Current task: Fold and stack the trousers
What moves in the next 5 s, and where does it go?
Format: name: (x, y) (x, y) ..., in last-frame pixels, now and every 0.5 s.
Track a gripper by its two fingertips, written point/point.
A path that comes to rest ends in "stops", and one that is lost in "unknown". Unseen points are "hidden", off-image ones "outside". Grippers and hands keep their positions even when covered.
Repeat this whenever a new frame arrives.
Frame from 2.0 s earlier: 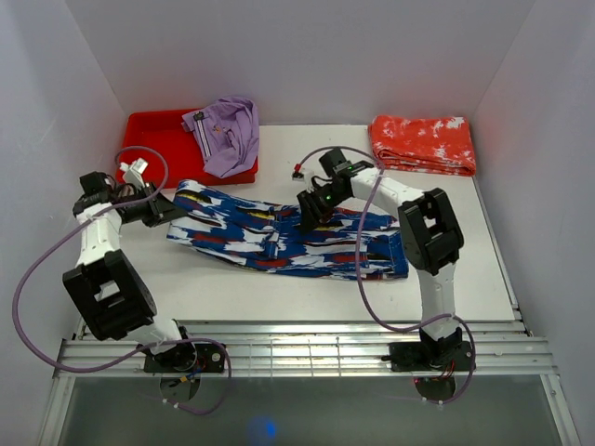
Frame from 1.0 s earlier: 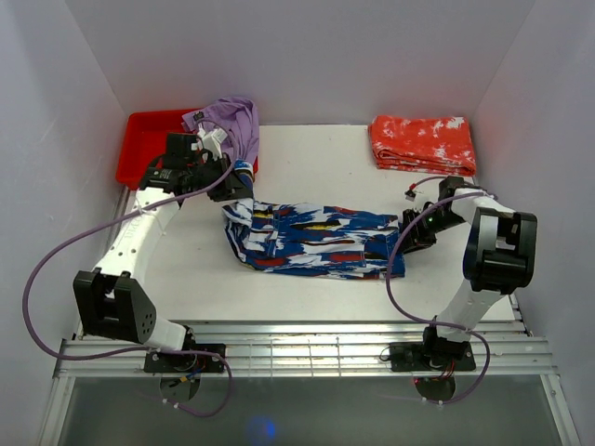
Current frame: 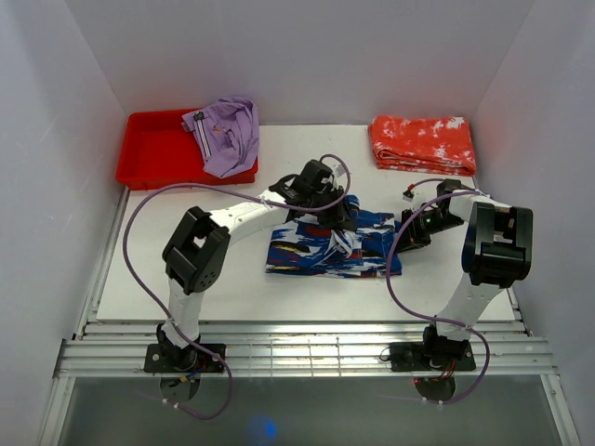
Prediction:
robot's left gripper: (356, 230)/(356, 230) (371, 230)/(371, 230) (380, 229)/(380, 229) (379, 239)/(388, 236) (354, 212)/(373, 207) (293, 197)/(307, 198) (296, 238)/(307, 233) (316, 212)/(328, 230) (352, 251)/(350, 278) (373, 261)/(371, 280) (372, 261)/(369, 280)
robot's right gripper: (391, 251)/(391, 251) (389, 251)/(389, 251) (389, 251)/(389, 251) (389, 252)/(389, 252) (414, 229)/(421, 230) (356, 209)/(366, 204) (370, 261)/(381, 257) (387, 230)/(399, 221) (419, 238)/(437, 244) (418, 242)/(432, 254) (427, 225)/(444, 234)

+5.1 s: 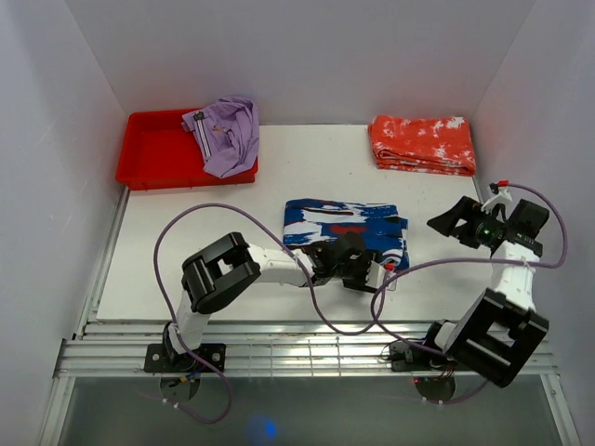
blue patterned trousers: (345, 239) (342, 236) (334, 228) (334, 229) (334, 230) (334, 232) (332, 231) (324, 226) (330, 186) (341, 147) (356, 115)
robot's left gripper: (372, 261)/(369, 281) (372, 266)/(372, 266) (367, 248)/(367, 248) (371, 248)/(371, 248) (372, 248)/(373, 249) (374, 249)/(374, 250) (374, 250)/(374, 251) (353, 242)/(358, 258) (297, 230)/(310, 252) (287, 233)/(301, 255) (283, 235)/(299, 260)
robot's right gripper: (429, 221)/(447, 230) (409, 243)/(417, 260) (404, 243)/(409, 262) (379, 240)/(385, 255) (381, 228)/(387, 244) (381, 226)/(389, 241) (365, 222)/(376, 236) (358, 210)/(361, 212) (354, 160)/(358, 160) (361, 124)/(366, 124) (374, 89)/(379, 88)

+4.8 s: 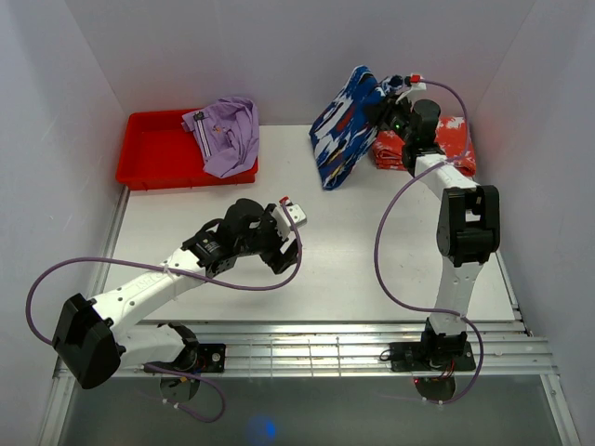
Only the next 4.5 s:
blue patterned trousers: (349, 125) (370, 94) (389, 91) (402, 115) (414, 131) (423, 137) (425, 138) stops
robot's left gripper: (285, 235)/(299, 259) (283, 235)/(299, 260) (282, 236)/(298, 262) (281, 239)/(297, 264) (282, 239)/(297, 264) (279, 242)/(295, 267) (278, 236)/(295, 260) (271, 238)/(290, 257) (251, 229)/(271, 235) (221, 226)/(243, 228)
robot's right gripper: (365, 107)/(370, 107) (381, 74)/(387, 74) (401, 65)/(407, 65) (430, 107)/(435, 108) (455, 122)/(460, 124) (459, 140)/(466, 145) (464, 138)/(483, 152) (477, 158)/(496, 175) (460, 159)/(487, 162) (415, 231)/(438, 221)

